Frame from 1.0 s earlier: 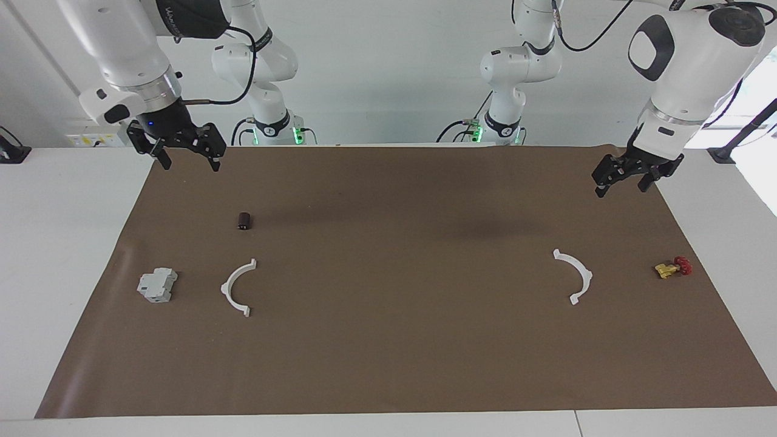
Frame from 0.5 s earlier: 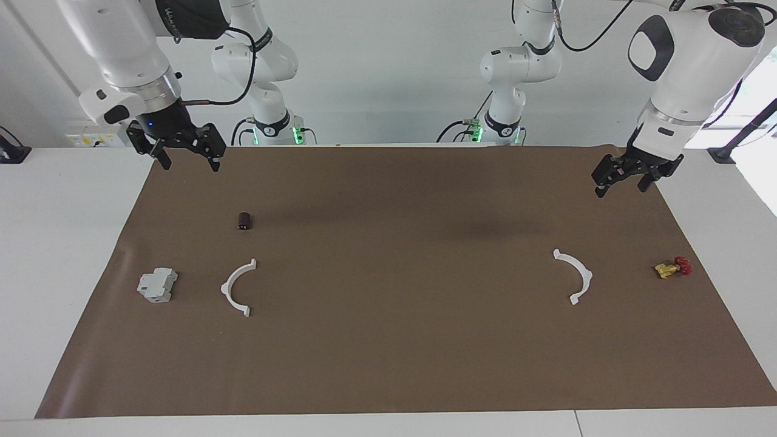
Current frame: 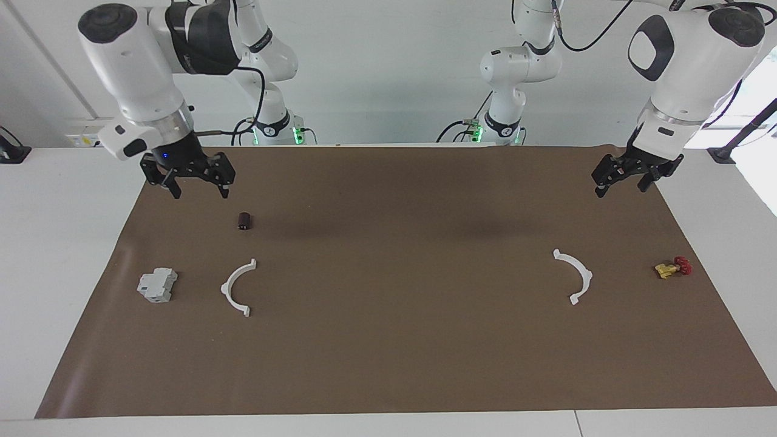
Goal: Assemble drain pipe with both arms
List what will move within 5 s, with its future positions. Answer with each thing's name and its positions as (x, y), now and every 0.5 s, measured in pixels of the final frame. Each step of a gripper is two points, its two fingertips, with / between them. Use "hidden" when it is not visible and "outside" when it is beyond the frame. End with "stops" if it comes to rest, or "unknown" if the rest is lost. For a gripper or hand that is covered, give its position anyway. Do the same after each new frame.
white half-ring pipe clamp: (237, 286) (237, 286) (237, 286) (237, 286) (237, 286) (237, 286) (250, 281) (307, 268) (379, 260) (403, 259) (405, 259)
white half-ring pipe clamp: (575, 276) (575, 276) (575, 276) (575, 276) (575, 276) (575, 275) (575, 274) (580, 274) (585, 268) (574, 263) (518, 263)
robot's left gripper: (602, 194)/(642, 188) (605, 195)/(645, 189) (597, 230)/(634, 226) (591, 266)/(626, 264) (576, 272)/(609, 271) (580, 275)/(595, 274) (584, 275)/(591, 275) (588, 275)/(596, 275) (594, 268)/(602, 268) (588, 262)/(596, 262) (527, 263)/(534, 262)
robot's right gripper: (179, 195)/(223, 195) (202, 275)/(241, 271) (207, 291)/(241, 286) (216, 290)/(241, 286) (218, 293)/(237, 289) (216, 292)/(232, 290) (224, 289)/(232, 288) (284, 274)/(292, 272) (377, 263)/(385, 262) (389, 261)/(397, 260) (390, 264)/(399, 263)

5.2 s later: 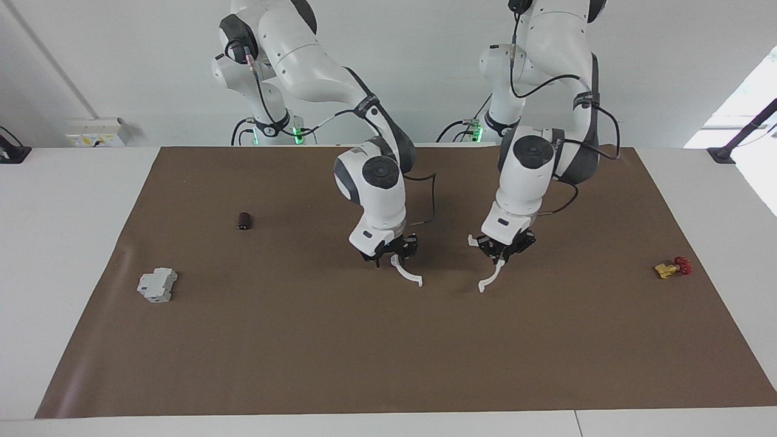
white half-ring pipe clamp: (488, 263) (447, 266) (435, 261) stops
robot's left gripper: (497, 262)/(505, 261) (454, 266)/(461, 266) (442, 262)/(449, 261) (440, 261)/(447, 261) (439, 261)/(446, 260) (437, 260)/(444, 259) (428, 262)/(451, 259) (473, 263)/(506, 255) (559, 233)/(597, 227) (606, 193)/(646, 190) (615, 178)/(655, 175)
robot's right gripper: (379, 266)/(400, 263) (286, 222)/(327, 224) (192, 154)/(237, 155) (191, 157)/(235, 157) (188, 158)/(231, 158) (187, 158)/(231, 159) (183, 158)/(226, 159) (172, 159)/(216, 160) (150, 158)/(195, 159) stops

